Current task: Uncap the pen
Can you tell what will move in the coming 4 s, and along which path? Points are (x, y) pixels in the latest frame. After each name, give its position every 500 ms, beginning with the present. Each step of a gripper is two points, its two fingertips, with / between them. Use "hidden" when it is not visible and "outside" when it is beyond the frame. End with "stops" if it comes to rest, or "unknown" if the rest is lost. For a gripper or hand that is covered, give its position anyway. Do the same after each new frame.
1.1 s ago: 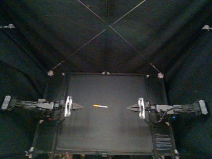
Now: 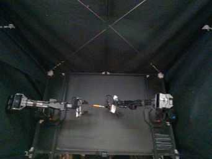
orange pen cap: (96, 106) (95, 106) (94, 107) (92, 107) (93, 107) (91, 106) (87, 106) stops
robot's left gripper: (89, 104)/(89, 112) (89, 104)/(89, 112) (90, 103)/(90, 111) (92, 103)/(92, 110) (92, 105)/(92, 109) (89, 105)/(89, 109) stops
robot's right gripper: (105, 108)/(106, 101) (105, 109)/(106, 104) (105, 107)/(105, 104) (103, 109)/(103, 106) (103, 109)/(103, 106) (108, 109)/(108, 106) (110, 109)/(110, 106) stops

